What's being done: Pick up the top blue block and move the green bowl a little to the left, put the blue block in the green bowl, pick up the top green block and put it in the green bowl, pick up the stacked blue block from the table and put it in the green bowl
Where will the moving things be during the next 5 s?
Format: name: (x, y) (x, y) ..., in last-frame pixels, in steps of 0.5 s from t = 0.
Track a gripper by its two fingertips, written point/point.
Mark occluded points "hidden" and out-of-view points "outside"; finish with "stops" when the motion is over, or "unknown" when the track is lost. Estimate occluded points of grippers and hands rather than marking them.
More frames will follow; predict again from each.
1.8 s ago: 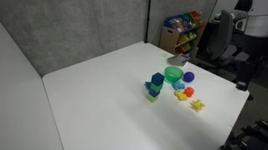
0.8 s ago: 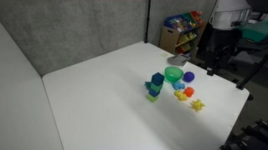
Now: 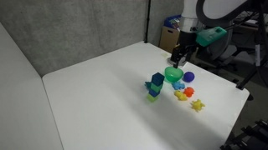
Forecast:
dark blue block: (158, 79) (158, 79) (158, 79) (158, 79) (159, 76) (160, 72) (163, 69) (171, 68) (179, 68) (178, 69) (176, 70)
gripper: (187, 61)/(176, 67) (172, 65)/(162, 71) (163, 71)/(153, 77) (161, 73)/(151, 79) (162, 76)/(154, 81) (160, 73)/(154, 76) (168, 66)/(162, 69) (180, 68)/(173, 71) (185, 67)/(178, 68) (182, 66)/(175, 67) (179, 67)/(173, 68)

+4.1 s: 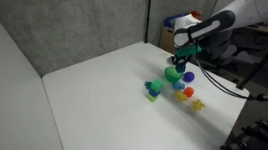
dark blue block: (180, 67) (178, 69) (176, 70) (174, 72) (175, 74) (177, 78) (181, 80) (182, 81) (182, 79) (179, 76) (176, 75)
green bowl: (174, 74) (174, 74) (174, 74) (174, 74) (174, 75) (176, 78) (176, 80) (174, 80) stops
light blue animal toy: (178, 86) (178, 86) (178, 86) (178, 86) (179, 86) (182, 88) (184, 90) stops
gripper: (185, 66)/(178, 68) (182, 66)/(175, 67) (179, 68)/(173, 69) (178, 71)/(171, 71) (178, 74)/(172, 75) (181, 77)/(174, 78) (185, 80)/(178, 80) (188, 81)/(180, 82) (186, 79)/(179, 80) (183, 73)/(176, 74) (181, 74)/(173, 75)

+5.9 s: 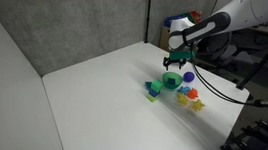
green block: (157, 85) (157, 85) (157, 85) (157, 85) (157, 85) (157, 85) (156, 85) (156, 85) (156, 84) (159, 81) (167, 77)
gripper: (180, 69)/(168, 70) (170, 63)/(158, 66) (166, 64)/(155, 67) (170, 69)/(159, 73) (170, 70)/(159, 74) (165, 73)/(154, 78) (161, 76)/(151, 81) (162, 80)/(152, 85) (160, 83)/(154, 87) (161, 78)/(155, 81) (171, 76)/(165, 78)

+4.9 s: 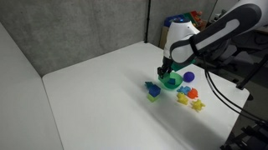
green block: (164, 77) (174, 78) (178, 78) (177, 78) (176, 80) (174, 82) stops
gripper: (168, 75)/(162, 78) (178, 76)/(172, 78) (182, 77)/(176, 79) (182, 76)/(175, 78) (184, 74)/(172, 77) (177, 74)/(166, 76) (166, 77)/(155, 80) (165, 85)/(155, 89) (165, 85)/(155, 91) (163, 85)/(154, 92) (162, 86)/(153, 93)

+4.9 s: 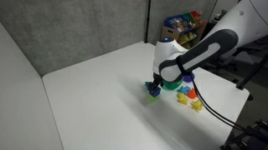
blue block: (155, 91) (154, 89) (153, 84) (160, 75) (168, 70) (171, 71) (170, 75) stops
gripper: (162, 86)/(153, 93) (159, 88)/(154, 92) (157, 82)/(153, 85) (164, 74)/(159, 76) (172, 68)/(166, 70) (177, 70)/(171, 72) (180, 70)/(171, 73) (176, 68)/(164, 71) (174, 69)/(162, 72) (186, 68)/(173, 72) (210, 51)/(195, 54)

